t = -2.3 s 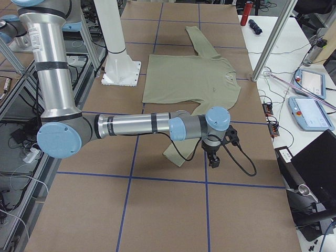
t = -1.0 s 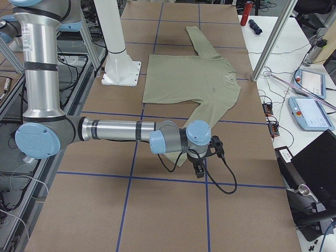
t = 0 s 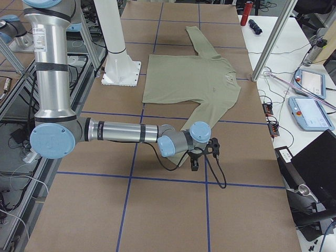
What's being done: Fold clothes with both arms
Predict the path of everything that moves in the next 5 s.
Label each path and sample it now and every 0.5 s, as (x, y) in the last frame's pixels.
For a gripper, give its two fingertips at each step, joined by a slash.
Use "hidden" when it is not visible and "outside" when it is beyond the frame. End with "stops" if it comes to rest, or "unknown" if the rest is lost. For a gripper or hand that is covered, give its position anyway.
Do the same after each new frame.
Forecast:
olive green long-sleeved shirt: (193, 88) (193, 88) (193, 88) (193, 88) (193, 87) (193, 87) (193, 86) (194, 83) (193, 80) (192, 78) (191, 76)
robot's right gripper: (192, 151)/(193, 167) (188, 152)/(187, 167) (183, 155)/(181, 169) (181, 158)/(179, 169) (180, 161)/(179, 167) (180, 162)/(180, 162) (184, 148)/(184, 148) (192, 116)/(192, 117) (205, 77)/(205, 77) (211, 53)/(211, 53) (206, 45)/(206, 45)

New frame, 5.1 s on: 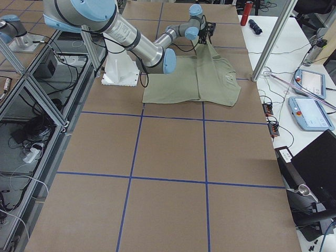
robot's left gripper: (202, 1)/(197, 5) (202, 2)/(197, 5) (201, 5)/(197, 8) (200, 16)/(197, 19) (198, 20)/(196, 24) (197, 22)/(195, 25) (195, 24)/(194, 27) (194, 25)/(193, 28) (194, 27)/(192, 29) stops
robot's right gripper: (205, 44)/(205, 44) (205, 43)/(204, 44) (207, 43)/(206, 45) (209, 36)/(205, 45) (212, 40)/(208, 50) (213, 55)/(208, 66) (211, 63)/(206, 74) stops

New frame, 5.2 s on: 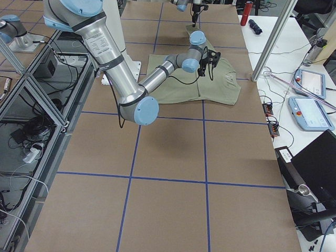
robot's left gripper: (194, 28)/(194, 28) (198, 26)/(198, 26) (205, 41)/(205, 41) (212, 69)/(212, 69) (211, 82)/(211, 82) (208, 84)/(210, 84) (198, 75)/(200, 74) (186, 59)/(187, 58) (180, 52)/(181, 52) (178, 52)/(179, 53) (177, 54)/(178, 54)
robot's right gripper: (209, 64)/(204, 76) (210, 81)/(205, 93) (208, 108)/(205, 122) (207, 123)/(205, 138) (205, 126)/(204, 141) (205, 126)/(204, 142) (201, 112)/(199, 126) (184, 96)/(179, 108) (165, 91)/(159, 102) (150, 92)/(143, 102) (146, 96)/(141, 105)

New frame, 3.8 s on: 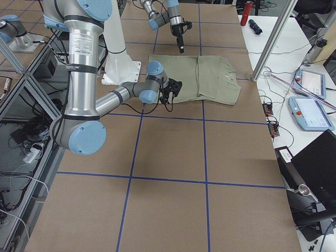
robot's left gripper: (182, 54)/(183, 53) (179, 52)/(180, 52) (177, 53)/(178, 53) (177, 54)/(178, 54) (177, 54)/(178, 54) (176, 54)/(178, 54) (174, 54)/(175, 55) (162, 53)/(165, 56) (153, 54)/(156, 58) (149, 55)/(152, 59) (150, 55)/(152, 59)
robot's right gripper: (174, 91)/(168, 103) (155, 91)/(149, 102) (147, 95)/(141, 104) (146, 97)/(141, 106) (146, 98)/(142, 105) (144, 102)/(144, 103) (145, 97)/(145, 98) stops

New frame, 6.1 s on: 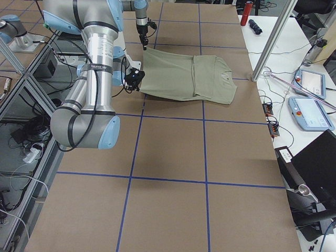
olive green long-sleeved shirt: (186, 77) (192, 78) (197, 78) (203, 79) (208, 79) stops
robot's left gripper: (145, 50)/(145, 50) (156, 42)/(157, 42) (186, 42)/(186, 42) (206, 45)/(206, 45) (215, 49)/(215, 49) (219, 51)/(219, 51) (219, 51)/(219, 52) (219, 51)/(219, 52) stops
robot's right gripper: (139, 90)/(138, 90) (148, 84)/(148, 84) (181, 83)/(181, 83) (209, 93)/(208, 93) (223, 98)/(223, 98) (229, 103)/(229, 103) (231, 102)/(231, 102) (232, 98)/(231, 100) (221, 90)/(217, 98) (201, 96)/(195, 105) (194, 98)/(189, 105)

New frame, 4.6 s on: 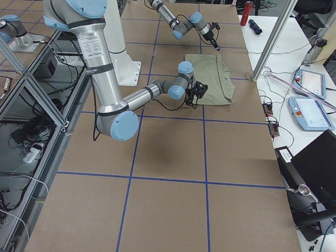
olive green long-sleeved shirt: (208, 80) (208, 80) (208, 79) (203, 81) (188, 86) (173, 90) (164, 93) (162, 94) stops
robot's left gripper: (218, 49)/(219, 51) (218, 49)/(219, 51) (218, 49)/(219, 51) (218, 49)/(219, 50) (218, 48)/(219, 49) (214, 47)/(214, 49) (212, 47)/(213, 48) (205, 49)/(206, 50) (184, 58)/(186, 59) (172, 65)/(174, 66) (171, 66)/(173, 67)
robot's right gripper: (198, 97)/(192, 105) (193, 98)/(188, 106) (191, 101)/(190, 103) (185, 96)/(185, 97) (160, 95)/(159, 95) (136, 91)/(136, 91) (120, 91)/(119, 93) (124, 87)/(117, 95) (154, 86)/(145, 96) (169, 88)/(160, 97) (171, 90)/(162, 99)

